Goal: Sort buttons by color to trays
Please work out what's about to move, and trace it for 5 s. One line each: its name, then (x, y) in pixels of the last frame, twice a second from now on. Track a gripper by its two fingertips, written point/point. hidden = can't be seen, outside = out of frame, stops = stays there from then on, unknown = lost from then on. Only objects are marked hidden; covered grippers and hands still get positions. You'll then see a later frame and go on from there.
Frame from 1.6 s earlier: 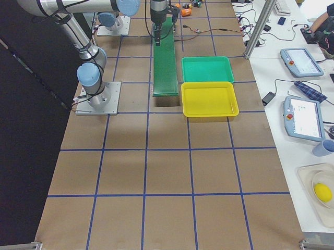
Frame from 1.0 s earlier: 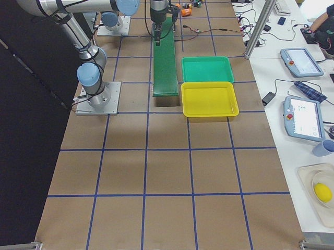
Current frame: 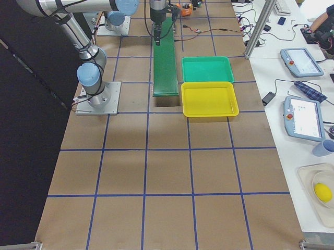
orange cylinder with white print: (186, 12) (185, 12) (184, 12) (181, 9) (177, 7) (168, 18) (164, 25) (165, 26) (165, 28) (165, 29) (165, 31)
robot's left gripper: (195, 6)/(197, 11) (191, 11)/(192, 16) (189, 13)/(190, 16) (187, 8)/(191, 10) (174, 13)/(179, 16) (165, 21)/(170, 25) (166, 17)/(173, 22) (175, 2)/(181, 8) outside/(184, 5) (178, 5)/(184, 10) (178, 9)/(182, 12)

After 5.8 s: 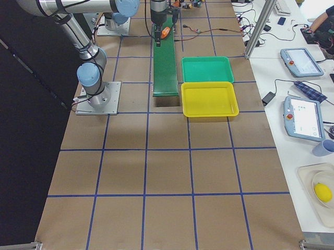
orange cylinder with white print: (165, 33) (165, 34) (165, 35) (164, 37) (164, 39) (164, 41) (164, 43) (164, 44) (164, 46) (164, 47) (164, 49)
plain orange cylinder: (176, 4) (171, 13) (167, 20) (165, 25) (165, 28) (165, 30) (165, 31) (165, 33) (165, 34) (165, 35) (165, 37)
yellow push button: (187, 6) (187, 6) (187, 6) (187, 6) (187, 6) (187, 6) (187, 6) (187, 6) (186, 7) (180, 11) (173, 16)
robot's left gripper: (179, 5)/(182, 7) (173, 9)/(178, 11) (165, 20)/(171, 23) (167, 19)/(175, 23) (176, 0)/(183, 5) outside outside/(191, 5) (190, 5)/(188, 10) (188, 7)/(188, 9) (183, 5)/(183, 7) (171, 15)/(170, 17)
robot's right gripper: (160, 36)/(158, 46) (161, 36)/(159, 47) (161, 36)/(159, 47) (161, 37)/(159, 47) (161, 37)/(159, 47) (161, 37)/(159, 47) (165, 36)/(163, 46) (164, 38)/(161, 48) (162, 39)/(160, 49) (160, 39)/(158, 50) (154, 38)/(152, 49)

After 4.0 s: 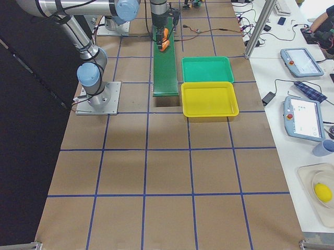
orange cylinder with white print: (164, 46) (164, 47) (164, 49) (164, 50) (164, 52) (164, 54) (164, 56) (164, 57) (164, 59) (164, 61) (164, 63)
plain orange cylinder: (165, 34) (165, 35) (165, 37) (164, 38) (164, 40) (164, 42) (164, 44) (164, 45) (165, 47) (165, 48) (165, 50)
yellow push button: (187, 6) (180, 11) (174, 16) (167, 20) (167, 23) (167, 25) (168, 27) (168, 28) (168, 30) (168, 31) (168, 33)
green push button: (196, 4) (196, 4) (196, 4) (196, 4) (196, 4) (196, 4) (196, 4) (196, 4) (196, 4) (194, 5) (189, 7)
robot's left gripper: (188, 7)/(188, 9) (184, 5)/(183, 7) (171, 14)/(171, 16) (165, 23)/(165, 26) (170, 17)/(169, 21) (184, 0)/(184, 6) outside (203, 0)/(200, 5) (201, 5)/(198, 9) (199, 7)/(197, 10) (194, 8)/(193, 9)
robot's right gripper: (162, 39)/(160, 49) (161, 39)/(158, 50) (154, 38)/(152, 49) (153, 36)/(151, 47) (153, 37)/(151, 48) (153, 38)/(151, 48) (152, 39)/(150, 50) (151, 40)/(149, 50) stops

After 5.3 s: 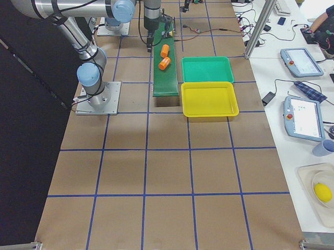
orange cylinder with white print: (164, 64) (164, 65) (164, 67) (164, 69) (165, 71) (165, 73) (165, 74) (165, 76) (165, 78) (165, 80) (165, 82)
plain orange cylinder: (165, 51) (165, 52) (165, 54) (165, 56) (165, 58) (165, 60) (165, 61) (165, 63) (165, 65) (165, 66) (165, 68)
yellow push button: (168, 34) (168, 35) (168, 37) (168, 38) (168, 40) (168, 41) (168, 43) (168, 44) (168, 46) (168, 48) (168, 50)
green push button: (184, 9) (177, 17) (169, 25) hidden hidden hidden hidden hidden hidden hidden hidden
robot's left gripper: (187, 12)/(187, 13) (173, 20)/(173, 23) (168, 25)/(168, 28) (175, 16)/(176, 22) (188, 0)/(188, 5) outside outside/(204, 2) outside/(204, 5) (203, 1)/(203, 3) outside/(204, 0) (191, 2)/(192, 4)
robot's right gripper: (152, 42)/(149, 52) (154, 44)/(151, 54) (156, 47)/(153, 57) (158, 49)/(154, 59) (164, 50)/(161, 60) (165, 49)/(162, 60) (165, 48)/(163, 59) (166, 49)/(163, 60) (165, 46)/(163, 56) (164, 43)/(161, 53) (165, 43)/(163, 52)

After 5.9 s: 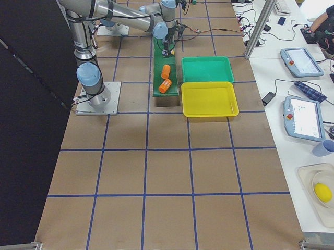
orange cylinder with white print: (165, 86) (165, 88) (164, 94) (161, 108) (159, 116) (159, 116) (159, 116) (160, 116) (161, 116) (161, 116) (157, 117)
plain orange cylinder: (165, 72) (166, 74) (166, 76) (166, 78) (166, 80) (166, 82) (166, 84) (166, 86) (166, 88) (166, 92) (162, 98)
yellow push button: (168, 53) (169, 54) (172, 55) (179, 55) (186, 63) (191, 81) (197, 100) stops
green push button: hidden hidden hidden hidden (166, 47) hidden hidden hidden hidden (167, 57) (167, 58)
robot's left gripper: (169, 21)/(169, 24) (169, 22)/(169, 26) (183, 3)/(183, 9) outside outside (200, 0)/(194, 3) (196, 3)/(192, 6) (192, 1)/(190, 2) (182, 5)/(182, 8) (172, 20)/(173, 24) (168, 24)/(169, 28)
robot's right gripper: (171, 44)/(168, 53) (168, 51)/(164, 59) (167, 55)/(164, 60) (171, 54)/(168, 57) (185, 66)/(182, 69) (193, 85)/(192, 89) (199, 89)/(197, 95) (189, 71)/(186, 81) (177, 54)/(175, 65) (172, 54)/(170, 64) (171, 52)/(169, 63)

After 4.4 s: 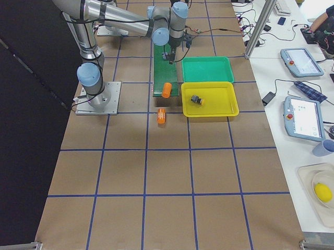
orange cylinder with white print: (161, 116) (158, 117) (155, 117) stops
plain orange cylinder: (166, 90) (162, 96) (158, 103) (157, 106) stops
green push button: (167, 56) (167, 58) (167, 60) (168, 61) (175, 60) (189, 57) (195, 62) (202, 67) (208, 71) stops
yellow push button: hidden hidden hidden hidden hidden (166, 45) (166, 46) (166, 48) (166, 49) (166, 51) (166, 52)
robot's left gripper: (174, 16)/(175, 20) (168, 24)/(169, 28) (168, 22)/(170, 27) (174, 6)/(177, 13) outside outside outside stops
robot's right gripper: (172, 54)/(171, 64) (171, 53)/(170, 63) (169, 52)/(167, 62) (165, 59)/(165, 64) (170, 58)/(169, 62) (192, 59)/(192, 63) (197, 61)/(197, 68) (182, 51)/(181, 61) (176, 54)/(175, 62) stops

